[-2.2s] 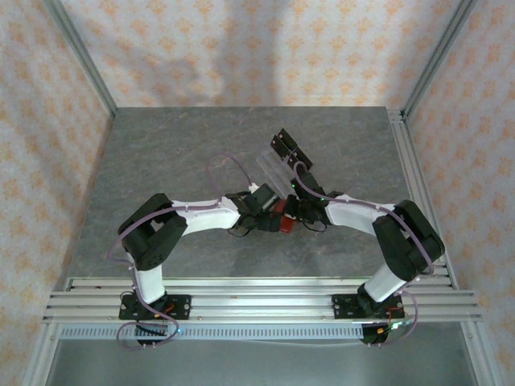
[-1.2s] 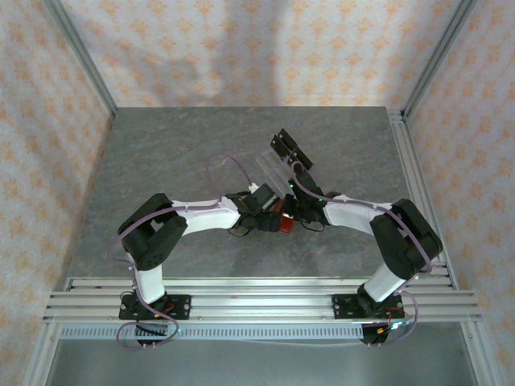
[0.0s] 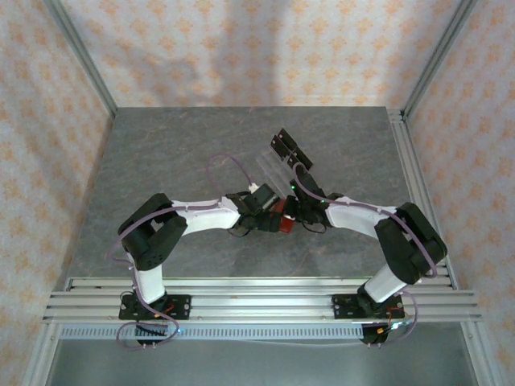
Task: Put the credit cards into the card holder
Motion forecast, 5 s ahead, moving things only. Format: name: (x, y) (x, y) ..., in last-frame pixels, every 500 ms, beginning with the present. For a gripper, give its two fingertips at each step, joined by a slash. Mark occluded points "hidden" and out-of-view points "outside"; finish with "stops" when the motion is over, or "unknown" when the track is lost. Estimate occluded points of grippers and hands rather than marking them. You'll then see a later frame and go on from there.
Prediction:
robot's left gripper: (247, 217)/(274, 222) (247, 217)/(274, 222) (247, 217)/(274, 222) (247, 217)/(274, 222) (247, 217)/(274, 222) (247, 217)/(274, 222) (247, 218)/(274, 222) (247, 218)/(274, 222) (247, 218)/(274, 222) (247, 219)/(274, 222) (241, 212)/(269, 213)
robot's right gripper: (287, 211)/(287, 211) (287, 210)/(287, 210) (286, 209)/(286, 209) (287, 209)/(287, 209) (286, 212)/(286, 212) (286, 212)/(286, 212) (285, 212)/(286, 212) (284, 198)/(295, 203) (280, 202)/(290, 207) (284, 198)/(296, 202) (294, 201)/(306, 203)

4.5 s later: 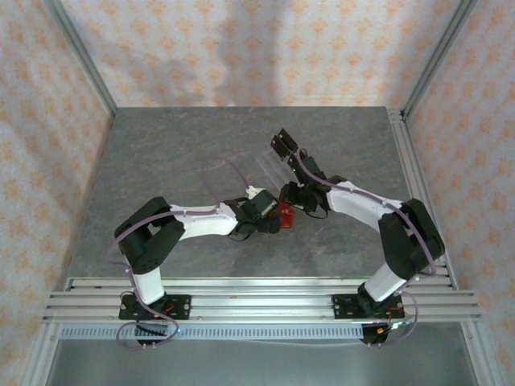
robot's left gripper: (247, 219)/(274, 222) (241, 213)/(269, 213) (227, 207)/(254, 205) (224, 212)/(252, 210) (223, 213)/(251, 211) (223, 213)/(251, 211) (228, 214)/(255, 213) (239, 217)/(267, 218) (241, 221)/(268, 223) stops
robot's right gripper: (284, 198)/(296, 202) (294, 201)/(306, 204) (281, 210)/(291, 210) (283, 207)/(290, 206) (283, 209)/(290, 208) (287, 210)/(287, 210) (286, 206)/(286, 206) (282, 205)/(282, 205) (280, 206)/(280, 206) (278, 208)/(278, 208) (278, 210)/(278, 210)

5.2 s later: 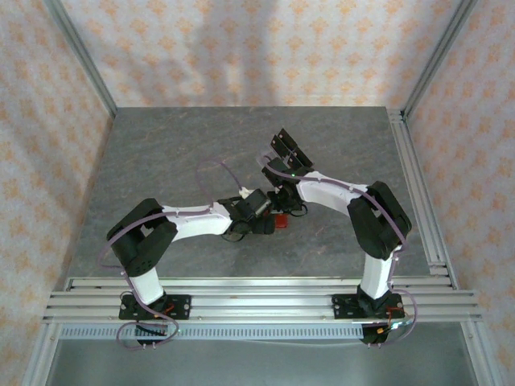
robot's right gripper: (278, 211)/(278, 211) (278, 209)/(278, 209) (277, 210)/(277, 210) (276, 209)/(276, 209) (276, 209)/(276, 209) (277, 210)/(277, 210) (277, 208)/(277, 208) (278, 209)/(278, 209) (279, 212)/(279, 212) (276, 210)/(279, 211) (264, 190)/(281, 194)

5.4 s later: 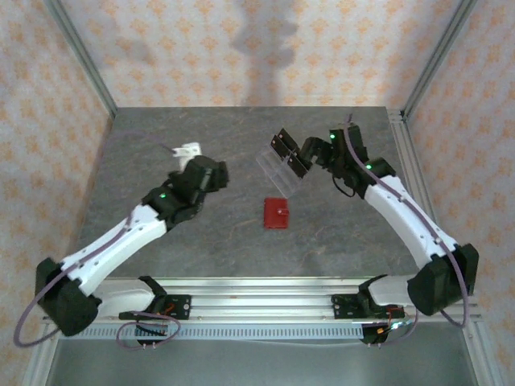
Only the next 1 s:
robot's left gripper: (187, 172)/(219, 166) (129, 184)/(159, 175) (143, 184)/(172, 178)
robot's right gripper: (309, 148)/(335, 160) (364, 164)/(392, 178) (363, 180)/(390, 191)

